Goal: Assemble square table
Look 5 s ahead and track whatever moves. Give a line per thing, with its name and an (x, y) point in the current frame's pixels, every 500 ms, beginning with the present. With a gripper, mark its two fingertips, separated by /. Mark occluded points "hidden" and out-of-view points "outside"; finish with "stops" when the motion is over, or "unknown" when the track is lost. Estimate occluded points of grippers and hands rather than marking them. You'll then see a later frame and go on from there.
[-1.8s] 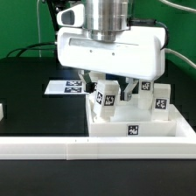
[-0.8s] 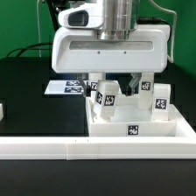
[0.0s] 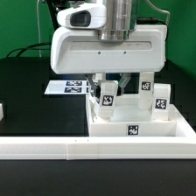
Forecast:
white table leg: (106, 101) (104, 101) (102, 101) (104, 101) (105, 102) (105, 102) (105, 102) (105, 102) (104, 102) (103, 102) (102, 102)
gripper: (99, 96)/(114, 95) (96, 96)/(112, 96) (94, 95)/(109, 97) (99, 94)/(109, 98) (97, 93)/(110, 100) (95, 94)/(124, 100) (89, 95)/(125, 97) (85, 97)/(120, 96) (88, 97)/(114, 96) (93, 97)/(109, 96) (95, 97)/(110, 98)

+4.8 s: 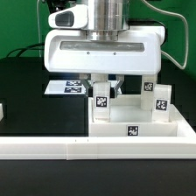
gripper: (94, 97)/(110, 97) (96, 96)/(109, 99) (99, 96)/(107, 99) (96, 94)/(116, 101) (89, 95)/(121, 99) (86, 96)/(122, 97) (86, 98)/(120, 96) (95, 97)/(111, 96) (95, 97)/(111, 97) (96, 96)/(110, 98) (98, 95)/(108, 99)

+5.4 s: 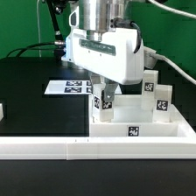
gripper: (98, 96)/(106, 99) (94, 94)/(118, 102) (91, 95)/(124, 99) (85, 96)/(120, 97) (88, 97)/(116, 97) (95, 97)/(110, 97) (95, 97)/(111, 98) (97, 97)/(109, 99) (100, 96)/(106, 100) (101, 95)/(105, 102) (97, 94)/(116, 102)

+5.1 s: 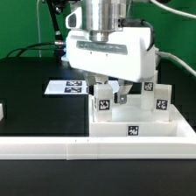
gripper: (95, 95)/(118, 102) (90, 96)/(122, 101) (85, 98)/(121, 98) (84, 98)/(118, 97) (93, 98)/(108, 98) (93, 98)/(108, 99) (95, 97)/(109, 100) (97, 97)/(106, 100) (101, 96)/(103, 100) (102, 96)/(101, 100) (98, 96)/(111, 105)

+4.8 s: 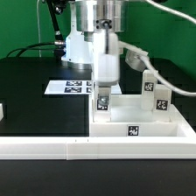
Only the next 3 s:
white table leg: (102, 104) (102, 104) (102, 104) (102, 104) (99, 104) (93, 103) (87, 103)
white square tabletop with attached legs: (131, 114) (131, 114) (131, 114) (131, 114) (129, 114) (125, 115) (120, 116)
gripper: (100, 94)/(105, 103) (92, 97)/(115, 104) (88, 98)/(120, 102) (86, 99)/(121, 101) (92, 99)/(115, 100) (94, 99)/(109, 100) (83, 97)/(95, 100)

